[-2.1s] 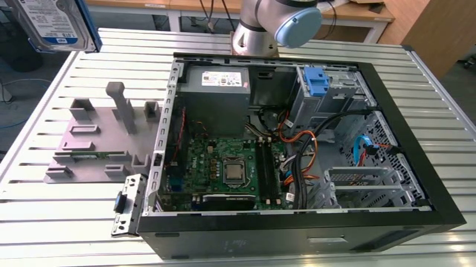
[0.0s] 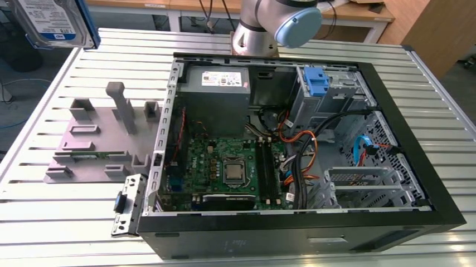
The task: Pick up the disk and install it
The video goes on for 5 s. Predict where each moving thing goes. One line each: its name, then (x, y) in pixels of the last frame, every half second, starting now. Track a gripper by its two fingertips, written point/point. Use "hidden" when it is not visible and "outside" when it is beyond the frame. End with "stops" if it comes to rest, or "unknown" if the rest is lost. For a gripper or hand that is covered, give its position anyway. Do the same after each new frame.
hard disk in blue caddy: (48, 10) (48, 10) (47, 11) (46, 13) (44, 14) (46, 15) (50, 16) (53, 16) (56, 16) (64, 17) (70, 17)

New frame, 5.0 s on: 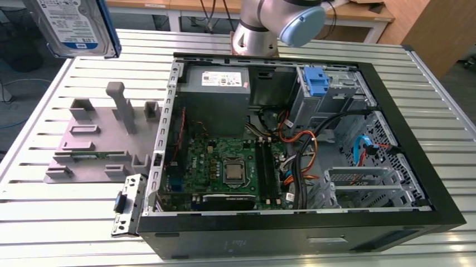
hard disk in blue caddy: (70, 17) (78, 18) (86, 18) (94, 19) (102, 19) (113, 20) (124, 20) (135, 20) (146, 21) (158, 22) (169, 22)

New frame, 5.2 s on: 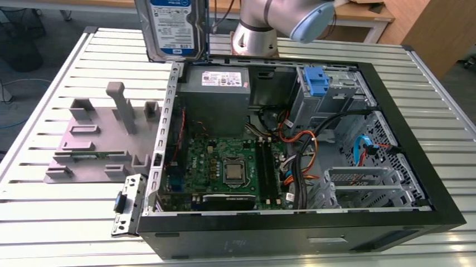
hard disk in blue caddy: (173, 22) (184, 22) (195, 22) (206, 23) (217, 24) (228, 24) (238, 25) (243, 25) (248, 26) (254, 26) (256, 27)

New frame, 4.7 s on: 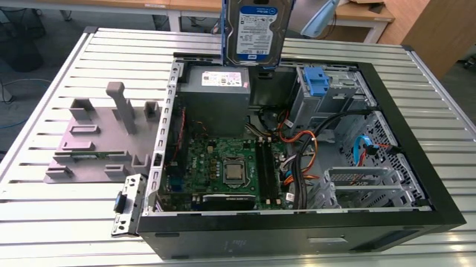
black robot gripper: (261, 4)/(260, 1) (262, 4)/(261, 1) (262, 5)/(261, 2) (263, 6)/(262, 2) (263, 7)/(262, 3) (264, 8)/(263, 3) (264, 8)/(263, 4) (264, 9)/(263, 4) stops

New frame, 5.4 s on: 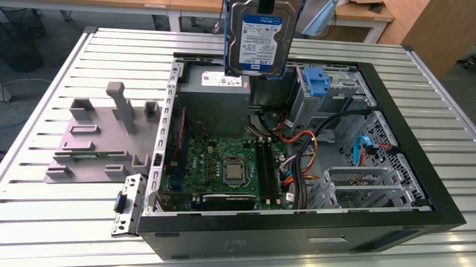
hard disk in blue caddy: (260, 36) (261, 37) (261, 38) (262, 40) (262, 41) (263, 42) (263, 43) (263, 44) (263, 46) stops
black robot gripper: (266, 13)/(265, 7) (266, 15)/(265, 9) (266, 16)/(266, 10) (266, 17)/(266, 11) (267, 18)/(266, 12) (267, 20)/(266, 14) (267, 21)/(267, 15) (268, 22)/(267, 16) (268, 23)/(267, 17) stops

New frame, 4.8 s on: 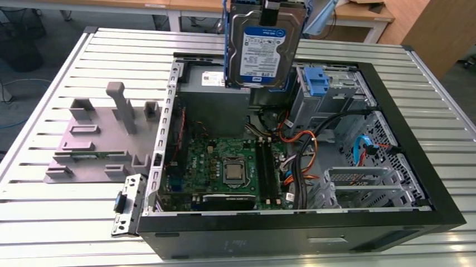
hard disk in blue caddy: (263, 47) (264, 49) (264, 51) (265, 53) (265, 54) (265, 56) (265, 58) (266, 59) (266, 61) stops
black robot gripper: (269, 26)/(268, 19) (269, 28)/(268, 21) (269, 30)/(269, 23) (270, 32)/(269, 25) (270, 34)/(269, 26) (270, 35)/(270, 28) (271, 37)/(270, 29) (271, 38)/(270, 31) (271, 40)/(271, 33) stops

